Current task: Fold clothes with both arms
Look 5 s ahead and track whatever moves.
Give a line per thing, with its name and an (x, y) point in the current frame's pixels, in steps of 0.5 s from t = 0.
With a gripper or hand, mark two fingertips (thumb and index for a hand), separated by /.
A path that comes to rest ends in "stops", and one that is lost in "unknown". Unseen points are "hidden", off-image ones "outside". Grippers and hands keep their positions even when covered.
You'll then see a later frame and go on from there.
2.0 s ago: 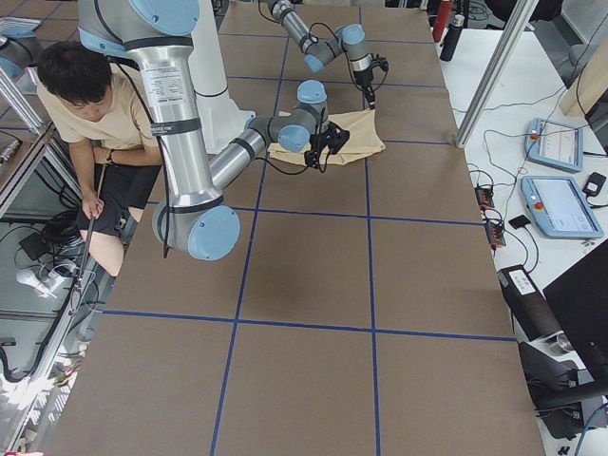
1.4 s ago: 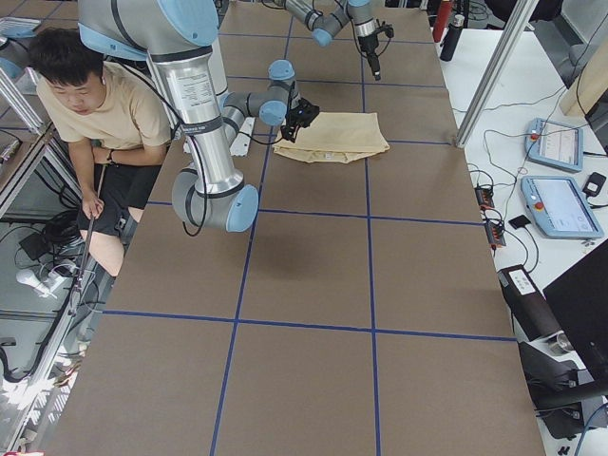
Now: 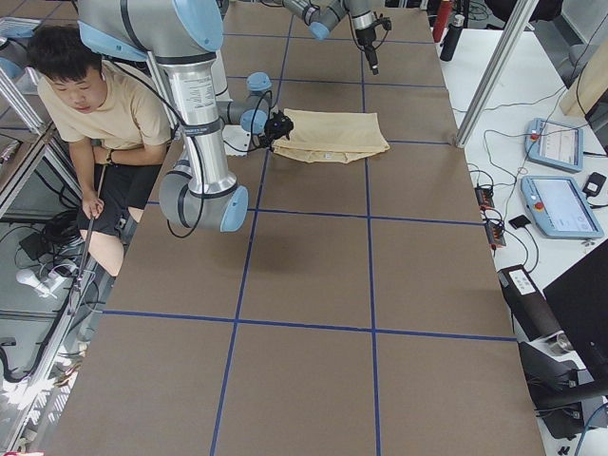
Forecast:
robot's left gripper: (373, 71)/(376, 75) (373, 71)/(376, 75) (373, 70)/(376, 75) (372, 68)/(374, 73) (364, 69)/(368, 73) (328, 86)/(333, 89) (295, 100)/(302, 104) (280, 107)/(286, 111) (277, 110)/(281, 114) stops
robot's right gripper: (287, 141)/(272, 151) (284, 145)/(273, 152) (280, 148)/(280, 148) (281, 146)/(281, 147) (280, 146)/(279, 146) (275, 147)/(274, 148) stops

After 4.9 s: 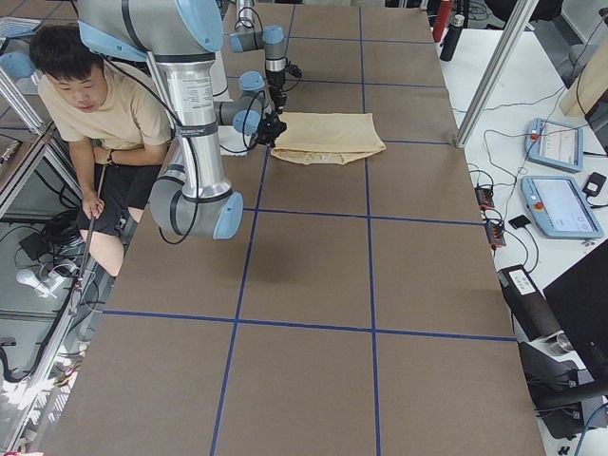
pale yellow garment: (326, 138) (323, 136) (322, 135) (329, 135) (336, 135) (342, 135) (346, 136) stops
robot's left gripper: (278, 113)/(281, 115) (279, 113)/(279, 113) (274, 98)/(274, 99) (296, 86)/(296, 86) (335, 92)/(335, 92) (356, 99)/(356, 99) (364, 102)/(364, 102) (369, 102)/(372, 103) (380, 83)/(384, 87) (379, 55)/(378, 60) (378, 22)/(374, 28)
robot's right gripper: (274, 147)/(273, 148) (274, 147)/(273, 147) (272, 141)/(271, 141) (295, 134)/(294, 134) (335, 136)/(334, 137) (367, 141)/(366, 142) (378, 145)/(377, 146) (388, 140)/(380, 146) (408, 140)/(394, 154) (413, 172)/(404, 191) (404, 214)/(399, 239)

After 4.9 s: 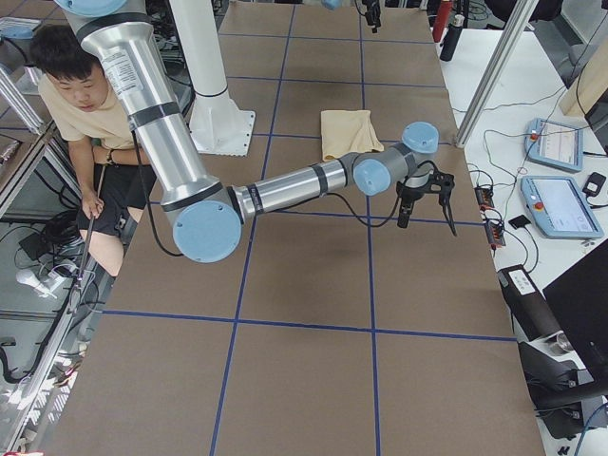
hand on the left: (100, 210)/(94, 219) (100, 210)/(94, 219) (100, 210)/(94, 219) (100, 210)/(94, 219) (100, 210)/(94, 219) (100, 210)/(94, 219) (100, 210)/(94, 219) (101, 208)/(96, 217) (102, 188)/(98, 195) (100, 146)/(98, 146) (97, 104)/(99, 97)
robot's left gripper: (379, 29)/(375, 35) (373, 2)/(367, 8) outside outside outside stops
robot's right gripper: (409, 203)/(403, 226) (376, 262)/(375, 292) (360, 279)/(361, 311) (352, 272)/(354, 303) (342, 271)/(345, 302) (329, 277)/(329, 308) (329, 278)/(329, 310) (328, 277)/(328, 309) (325, 278)/(324, 310) (324, 278)/(323, 310) (318, 277)/(317, 309)

